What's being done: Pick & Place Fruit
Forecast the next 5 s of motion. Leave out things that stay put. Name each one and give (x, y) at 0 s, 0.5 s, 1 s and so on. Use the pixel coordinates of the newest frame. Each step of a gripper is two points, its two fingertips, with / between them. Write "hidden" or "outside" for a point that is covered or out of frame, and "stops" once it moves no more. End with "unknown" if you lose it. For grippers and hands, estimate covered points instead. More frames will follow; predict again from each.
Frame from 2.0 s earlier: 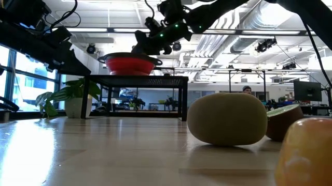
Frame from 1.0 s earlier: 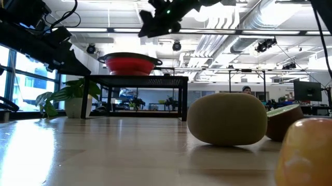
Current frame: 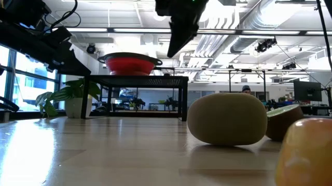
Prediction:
whole brown kiwi: (227, 119) (227, 119) (227, 119) (227, 119) (227, 119) (227, 119) (227, 119) (227, 119) (229, 119) (222, 116) (196, 101)
robot's left gripper: (86, 75)/(90, 73) (83, 79)/(87, 79) (83, 80)/(86, 80) (83, 80)/(86, 80) (81, 82)/(84, 82) (81, 82)/(84, 82) (81, 82)/(84, 82) (80, 82)/(84, 83) stops
robot's right gripper: (169, 56)/(169, 57) (190, 45)/(191, 45) (207, 38)/(207, 40) (215, 29)/(222, 52) (228, 33)/(231, 67) (213, 95)/(219, 107) (197, 113)/(207, 120) (198, 127)/(209, 129) (202, 128)/(210, 130) (203, 126)/(209, 130) (164, 111)/(178, 122)

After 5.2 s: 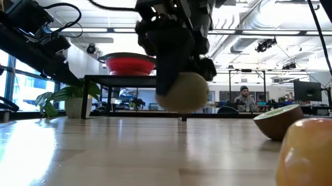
whole brown kiwi: (182, 92) (154, 39) (140, 11) (136, 10) (134, 19) (137, 29) (140, 42) (140, 52) hidden hidden hidden
robot's left gripper: (79, 84)/(82, 85) (79, 84)/(82, 85) (79, 84)/(82, 85) (79, 83)/(83, 84) (80, 83)/(83, 84) (83, 77)/(87, 77) (86, 71)/(91, 71) stops
robot's right gripper: (160, 95)/(174, 107) (140, 28)/(151, 41) outside/(142, 8) (129, 6)/(138, 13) (129, 13)/(138, 20) (134, 21)/(143, 26) (133, 37)/(140, 42) (134, 44)/(142, 48) (130, 33)/(141, 40) (136, 13)/(145, 21) (145, 17)/(150, 23)

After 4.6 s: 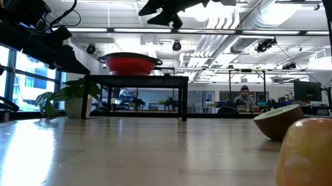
robot's right gripper: (140, 13)/(148, 20) (146, 20)/(150, 24) (145, 19)/(145, 20) (152, 26)/(152, 26) (173, 35)/(173, 35) (199, 35)/(200, 35) (227, 31)/(227, 31) (247, 25)/(254, 30) (235, 19)/(261, 36) (238, 23)/(260, 39) (248, 47)/(268, 60)

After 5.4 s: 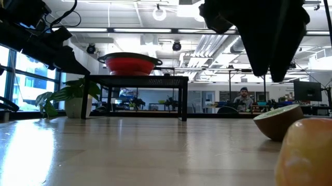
robot's right gripper: (260, 77)/(276, 81) (261, 91)/(276, 92) (268, 105)/(280, 101) (267, 108)/(279, 103) (252, 108)/(271, 103) (251, 108)/(274, 102) (260, 121)/(283, 113) (262, 123)/(285, 115) (259, 123)/(283, 115) (265, 123)/(286, 115) (271, 143)/(290, 131)

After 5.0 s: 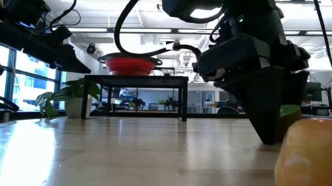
cut kiwi half: (278, 122) (278, 122) (277, 122) (276, 122) (268, 115) (241, 91) (194, 57) (148, 23) (145, 42) hidden hidden
robot's right gripper: (271, 143)/(290, 131) (273, 142)/(289, 131) (276, 142)/(291, 132) (270, 142)/(283, 132) (269, 143)/(281, 134) (227, 94)/(244, 95) (165, 52)/(180, 57) (138, 22)/(150, 28) (136, 40)/(147, 45) (131, 40)/(149, 47) (129, 11)/(144, 19)

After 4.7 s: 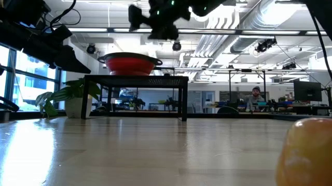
robot's left gripper: (86, 71)/(90, 72) (86, 71)/(90, 72) (86, 72)/(90, 72) (87, 72)/(90, 73) (90, 68)/(93, 68) (93, 68)/(89, 63) (93, 60)/(87, 54) stops
robot's right gripper: (131, 31)/(148, 38) (131, 0)/(144, 8) outside outside/(158, 7) (158, 16)/(161, 20) (170, 6)/(172, 10) outside outside outside outside outside

